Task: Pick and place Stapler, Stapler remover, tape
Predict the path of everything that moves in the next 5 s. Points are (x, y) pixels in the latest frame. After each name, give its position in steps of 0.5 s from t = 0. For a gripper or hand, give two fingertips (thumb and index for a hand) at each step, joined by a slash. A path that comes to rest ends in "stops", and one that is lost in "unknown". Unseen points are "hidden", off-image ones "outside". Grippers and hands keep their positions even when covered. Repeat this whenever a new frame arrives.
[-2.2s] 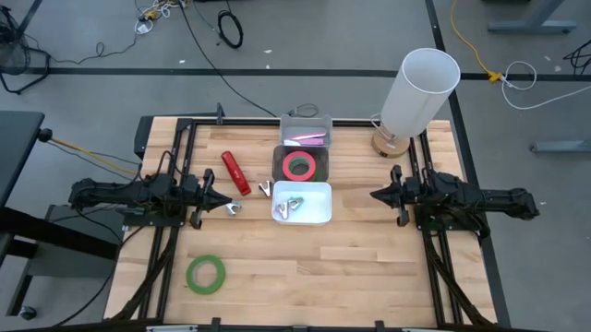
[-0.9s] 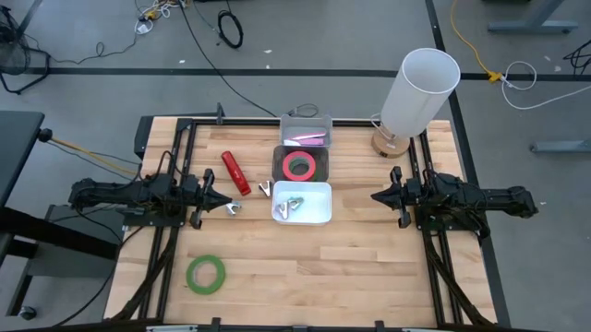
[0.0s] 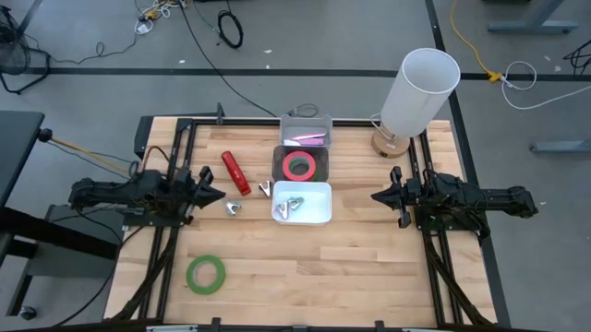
robot's left gripper: (223, 194)/(223, 194) (209, 173)/(209, 174) (220, 165)/(220, 165) (233, 154)/(233, 154) (249, 155)/(249, 155) (248, 144)/(248, 144) (239, 133)/(239, 133) (245, 134)/(245, 134) (241, 149)/(241, 149) (231, 154)/(232, 154) (227, 157)/(238, 157)

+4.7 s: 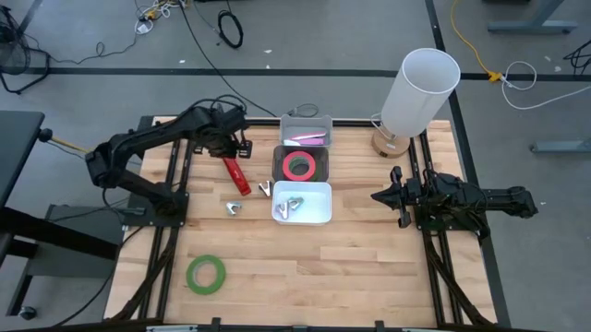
red stapler: (235, 172) (235, 172) (235, 172) (235, 172) (235, 172) (235, 172) (236, 172) (236, 172) (234, 167) (238, 152) (259, 124)
robot's left gripper: (229, 156)/(234, 156) (224, 155)/(239, 155) (223, 158)/(240, 155) (225, 164)/(242, 163) (229, 173)/(245, 170) (230, 179)/(246, 176) (233, 178)/(244, 176) (233, 177)/(243, 176) (232, 169)/(240, 168) (233, 154)/(242, 154) (256, 124)/(264, 126)

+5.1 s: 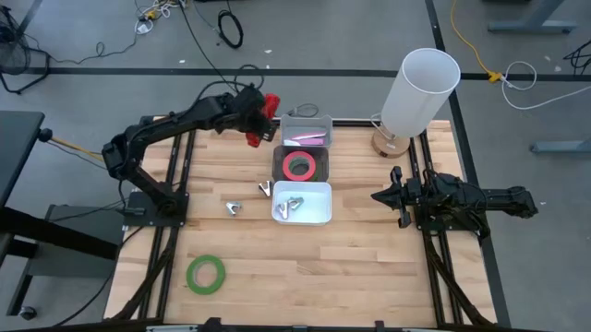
red stapler: (262, 120) (271, 116) (279, 113) (288, 111) (300, 103) (303, 112) (304, 125) stops
human hand: outside outside outside (239, 330)/(245, 320) (249, 322)/(259, 302) (256, 321)/(268, 297) (262, 323)/(274, 296) stops
robot's left gripper: (258, 121)/(265, 125) (268, 115)/(274, 121) (273, 113)/(278, 120) (281, 111)/(284, 119) (294, 101)/(297, 109) (301, 112)/(303, 120) (301, 124)/(302, 131) (301, 124)/(301, 132) (301, 122)/(302, 132) (303, 113)/(306, 127) (302, 108)/(306, 122)

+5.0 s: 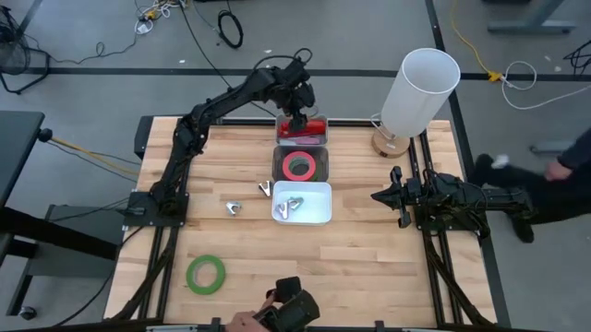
robot's left gripper: (302, 108)/(306, 122) (302, 114)/(306, 128) (302, 114)/(307, 128) (286, 134)/(290, 149) (263, 160)/(265, 176) (247, 180)/(242, 195) (242, 189)/(236, 203) (245, 192)/(239, 206) (243, 195)/(238, 208) (241, 198)/(237, 206) (240, 199)/(238, 205)

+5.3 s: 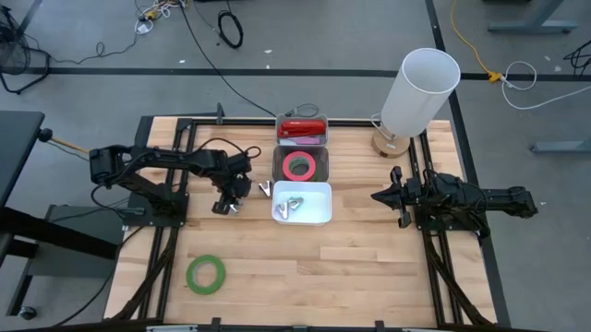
pale blue staple remover: (233, 208) (233, 207) (233, 207) (241, 199) (254, 189) (265, 186) (276, 190) (290, 194) (298, 197) (300, 197) (306, 198)
robot's left gripper: (241, 199)/(239, 204) (241, 200)/(240, 203) (241, 201)/(240, 203) (248, 194)/(247, 196) (263, 178)/(263, 179) (268, 177)/(268, 178) (282, 182)/(282, 183) (293, 189)/(292, 190) (301, 189)/(301, 190) (301, 189)/(301, 190) (304, 185)/(302, 192)

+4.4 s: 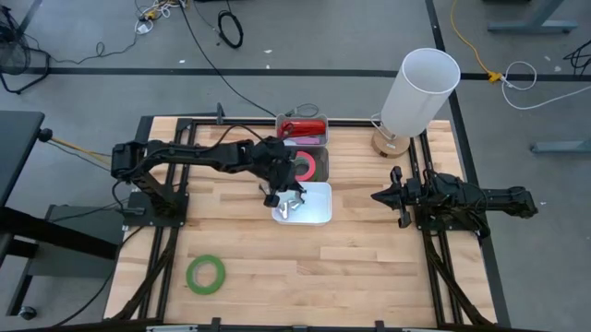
pale blue staple remover: (298, 197) (305, 198) (312, 199) stops
robot's left gripper: (301, 189)/(301, 190) (304, 186)/(303, 190) (303, 183)/(299, 194) (280, 175)/(278, 186) (261, 174)/(256, 184) (263, 180)/(256, 188) (267, 185)/(259, 192) (269, 186)/(263, 194) (266, 186)/(260, 194) (265, 187)/(261, 192) (263, 187)/(262, 189)

